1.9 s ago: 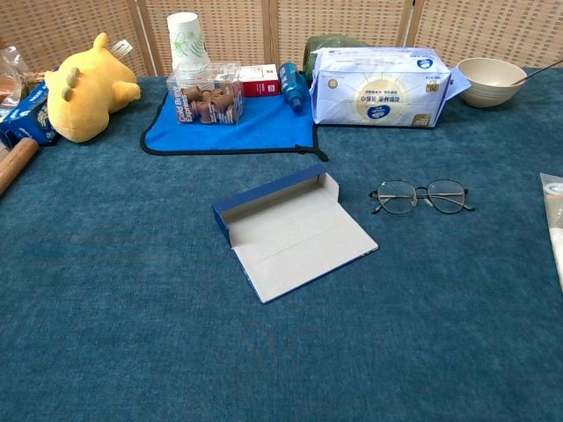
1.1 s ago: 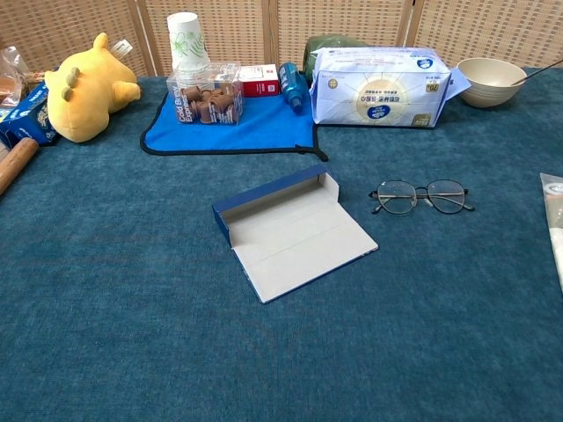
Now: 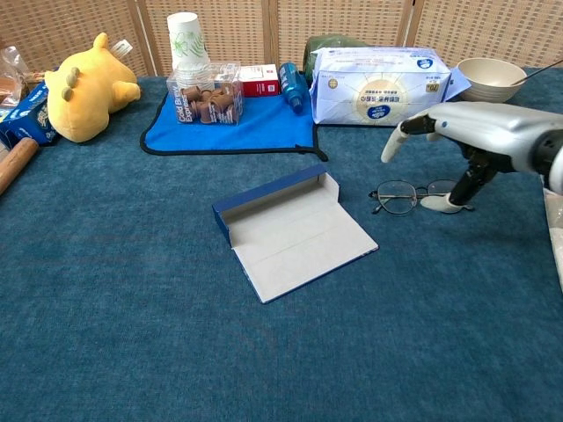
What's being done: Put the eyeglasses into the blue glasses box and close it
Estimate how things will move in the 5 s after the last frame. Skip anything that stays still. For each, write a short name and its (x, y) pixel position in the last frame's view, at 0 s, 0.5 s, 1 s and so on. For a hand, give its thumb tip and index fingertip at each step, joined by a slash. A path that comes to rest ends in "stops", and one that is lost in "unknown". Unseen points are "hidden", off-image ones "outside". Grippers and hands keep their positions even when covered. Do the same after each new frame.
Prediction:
thin-framed eyeglasses: (421, 197) (421, 197) (422, 198) (417, 197) (410, 195) (392, 205) (342, 225) (316, 232) (311, 234) stops
five-fingered robot hand: (422, 202)/(384, 160) (416, 202)/(387, 173) (418, 203)/(394, 183) (413, 204)/(399, 194) (407, 202)/(400, 197) (391, 212)/(385, 208) (343, 230)/(334, 224) (315, 228)/(296, 219) (306, 214)/(254, 162) (308, 236)/(240, 162) (308, 249)/(236, 169)

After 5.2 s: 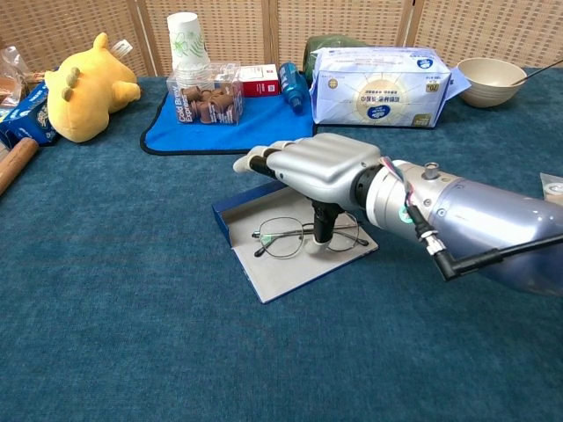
thin-framed eyeglasses: (311, 235) (302, 224) (297, 216) (292, 212) (292, 209) (293, 201) (293, 200) (293, 200) (290, 201) (277, 205) (273, 206)
five-fingered robot hand: (307, 250)/(236, 170) (297, 231)/(230, 155) (291, 217)/(226, 146) (291, 209)/(223, 139) (309, 210)/(242, 141) (315, 205)/(255, 143) (318, 203)/(251, 135) (343, 193)/(276, 125) (342, 191)/(275, 127) (321, 192)/(254, 128) (314, 196)/(249, 131)

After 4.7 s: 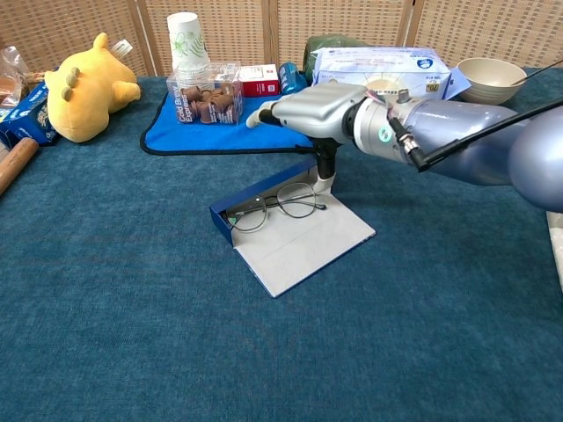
thin-framed eyeglasses: (273, 206) (273, 206) (272, 205) (270, 204) (270, 204) (272, 205) (295, 210) (321, 222) (315, 240) (312, 247) (330, 257)
blue glasses box: (289, 225) (289, 225) (289, 225) (289, 225) (289, 225) (291, 226) (313, 235) (333, 251) (328, 271) (327, 279) (348, 290)
five-fingered robot hand: (315, 190)/(249, 125) (314, 201)/(249, 135) (311, 207)/(247, 142) (299, 203)/(237, 143) (284, 204)/(229, 159) (284, 211)/(243, 185) (319, 207)/(289, 186) (361, 218)/(334, 196) (333, 234)/(304, 210) (286, 256)/(264, 223) (306, 269)/(286, 232)

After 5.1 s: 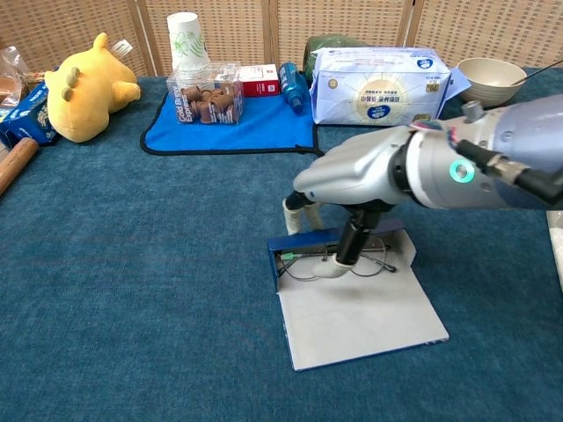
thin-framed eyeglasses: (335, 259) (365, 275) (365, 275) (381, 295) (395, 303) (400, 306) (403, 316) (401, 333) (402, 338) stops
blue glasses box: (353, 293) (381, 312) (381, 312) (405, 336) (419, 345) (424, 355) (423, 367) (420, 383) (421, 389) stops
five-fingered robot hand: (314, 271)/(294, 234) (360, 280)/(339, 241) (340, 266)/(323, 232) (369, 306)/(345, 265) (392, 304)/(367, 262) (424, 319)/(396, 271) (432, 332)/(403, 280) (434, 353)/(401, 295) (431, 344)/(380, 273) (452, 311)/(368, 203) (541, 338)/(439, 192)

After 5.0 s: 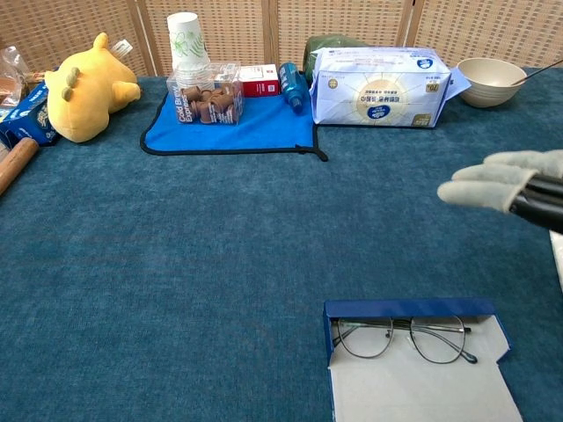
thin-framed eyeglasses: (402, 338) (402, 338) (402, 338) (402, 338) (402, 338) (402, 338) (396, 335) (394, 334) (393, 333) (385, 328) (369, 318)
blue glasses box: (421, 389) (421, 389) (421, 389) (421, 389) (421, 389) (421, 389) (413, 381) (413, 377) (411, 369) (406, 357) (391, 335)
five-fingered robot hand: (541, 338)/(439, 192) (554, 413)/(464, 264) (537, 420)/(461, 316) (533, 420)/(464, 332) (518, 420)/(453, 342) (494, 420)/(429, 344) (479, 420)/(419, 319) (466, 420)/(406, 346) (451, 420)/(420, 393) (444, 415)/(436, 400) (429, 379)/(427, 370)

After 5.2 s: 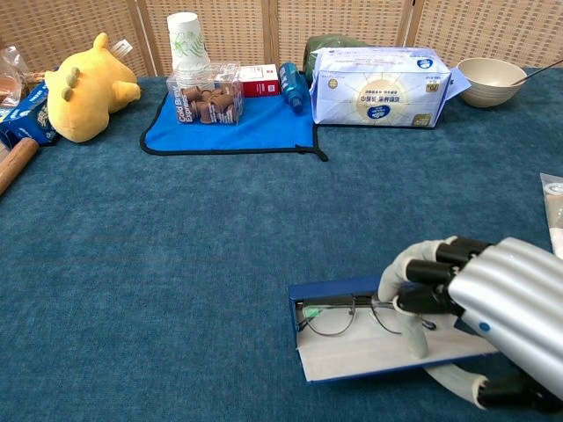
thin-framed eyeglasses: (363, 314) (350, 309) hidden hidden hidden hidden hidden hidden hidden hidden hidden
blue glasses box: (384, 326) (371, 312) (368, 308) (362, 304) (355, 298) (355, 298) (355, 298) (353, 297) (350, 296) (362, 220) (378, 198)
five-fingered robot hand: (423, 364)/(421, 355) (397, 326)/(368, 308) (366, 304)/(313, 254) (350, 290)/(295, 239) (342, 280)/(281, 227) (370, 282)/(286, 205) (392, 316)/(301, 247) (378, 322)/(296, 266) (360, 316)/(295, 274) (366, 238)/(312, 195) (382, 211)/(335, 175)

